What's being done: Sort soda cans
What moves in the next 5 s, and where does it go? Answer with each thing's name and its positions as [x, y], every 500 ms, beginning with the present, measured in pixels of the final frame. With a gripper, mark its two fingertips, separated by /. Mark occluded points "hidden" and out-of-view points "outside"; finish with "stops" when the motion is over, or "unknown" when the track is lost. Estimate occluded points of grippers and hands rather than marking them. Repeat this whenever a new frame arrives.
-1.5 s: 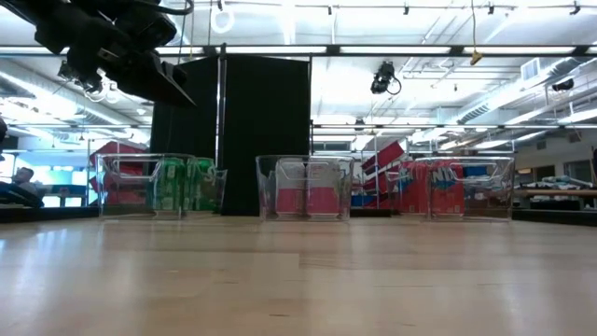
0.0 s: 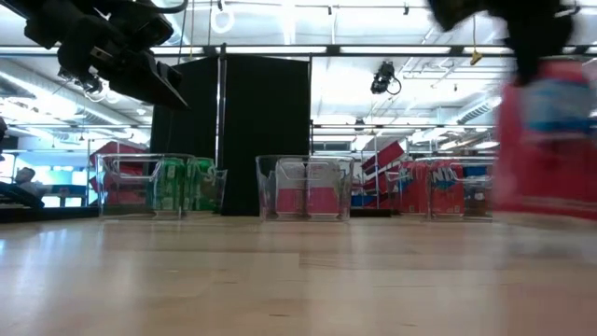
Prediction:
red Fanta can: [548, 145] [385, 114] [417, 126] [446, 154] [465, 182] [468, 187] [473, 187] [472, 187] [472, 187] [472, 187] [464, 187]
clear plastic bin with red cans: [452, 189] [452, 189] [452, 189] [455, 189] [462, 189] [467, 189] [470, 189] [471, 189] [472, 189] [472, 189] [464, 189]
robot's left gripper: [185, 107]/[185, 107] [186, 106]/[186, 106] [186, 106]/[186, 106] [186, 106]/[186, 106] [186, 106]/[186, 106] [186, 106]/[186, 106] [186, 106]/[186, 106] [186, 106]/[186, 106] [175, 110]/[175, 110] [172, 107]/[172, 107] [176, 104]/[176, 104]
robot's right gripper: [529, 86]/[539, 102] [379, 77]/[398, 91] [408, 101]/[427, 102] [438, 128]/[456, 124] [448, 164]/[466, 159] [450, 171]/[473, 162] [454, 170]/[476, 159] [436, 153]/[454, 144] [460, 133]/[459, 133] [508, 150]/[508, 150] [488, 173]/[488, 173]

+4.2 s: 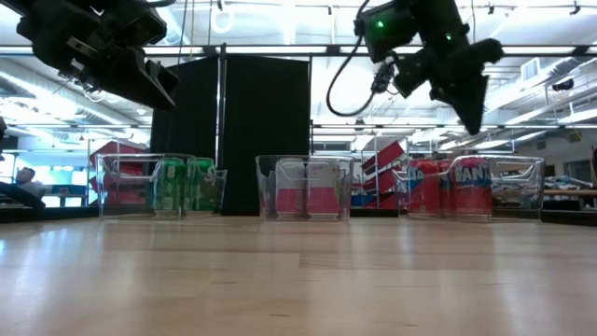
red Fanta can: [472, 187] [472, 187] [461, 187] [456, 187] stops
clear plastic bin with red cans: [472, 189] [472, 189] [459, 188] [449, 187] stops
red Fanta can: [456, 189] [456, 189] [448, 188] stops
robot's right gripper: [477, 133]/[476, 133] [513, 162]/[513, 162] [477, 176]/[477, 176] [446, 169]/[446, 169] [470, 119]/[470, 119] [595, 78]/outside outside outside outside outside outside

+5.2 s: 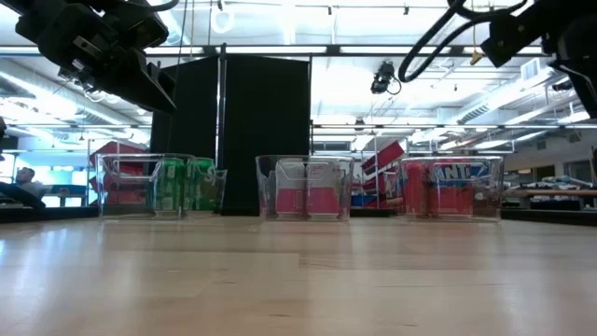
green Sprite can: hidden hidden hidden hidden hidden hidden hidden hidden hidden [582, 175] [560, 177]
robot's right gripper: outside [557, 144]/[542, 138] outside outside outside [577, 121]/[585, 108] outside outside outside outside outside

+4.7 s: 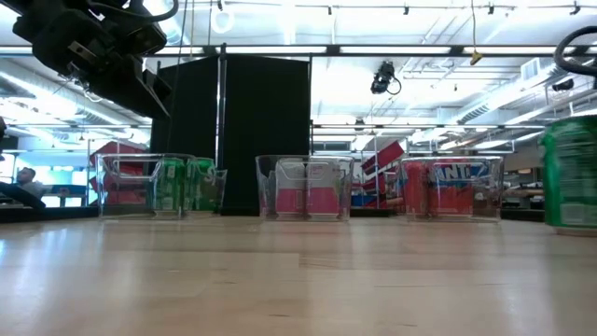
green Sprite can: [582, 175] [549, 177] [486, 178] [417, 177] [370, 176] [342, 175] [342, 175] [299, 176] [260, 178] [220, 179] [212, 179]
robot's left gripper: [165, 118]/[165, 118] [165, 118]/[165, 118] [165, 118]/[165, 118] [168, 118]/[168, 118] [188, 127]/[188, 127] [196, 114]/[195, 114] [190, 110]/[190, 110] [192, 96]/[192, 96] [195, 88]/[195, 88] [196, 98]/[196, 97] [200, 85]/[198, 82]
robot's right gripper: outside outside [518, 191]/[518, 191] [445, 198]/[445, 198] [362, 153]/[362, 153] [343, 128]/[343, 128] [381, 148]/[381, 148] [327, 180]/[327, 180] [248, 188]/[248, 188] [218, 184]/[218, 184] [230, 200]/[230, 200]

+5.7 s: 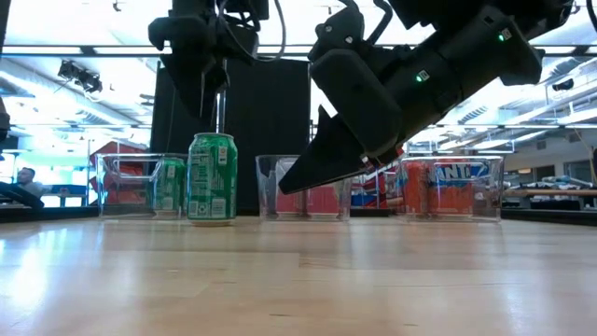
robot's left gripper: [207, 128]/[197, 120] [217, 137]/[211, 127] [219, 147]/[212, 138] [207, 138]/[199, 127] [214, 147]/[210, 133] [210, 151]/[204, 134] [214, 127]/[207, 115] [173, 114]/[172, 113] [197, 122]/[187, 110] [210, 137]/[197, 128] [221, 141]/[212, 127]
robot's right gripper: [283, 189]/[283, 189] [283, 189]/[283, 189] [283, 189]/[283, 189] [283, 189]/[283, 189] [283, 189]/[283, 189] [257, 159]/[257, 159] [243, 150]/[243, 150] [243, 150]/[243, 150] [242, 152]/[242, 152] stops

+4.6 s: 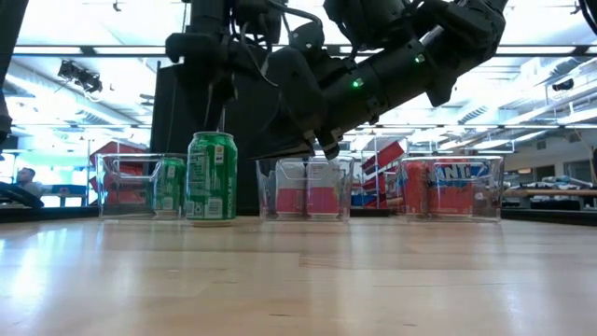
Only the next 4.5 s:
green Sprite can: [212, 179] [212, 179] [212, 179] [205, 147] [183, 118] [151, 141] [142, 171] [140, 182] stops
clear plastic bin with green cans: [160, 187] [160, 187] [160, 187] [158, 186] [156, 186] [154, 187] [147, 186] [139, 186] stops
robot's left gripper: [211, 138]/[199, 128] [222, 142]/[213, 128] [219, 160]/[205, 150] [211, 138]/[204, 130] [172, 95]/[186, 89] [147, 123]/[165, 123] [138, 153]/[156, 155] [136, 164]/[152, 166] [138, 162]/[158, 167] [142, 138]/[161, 141]

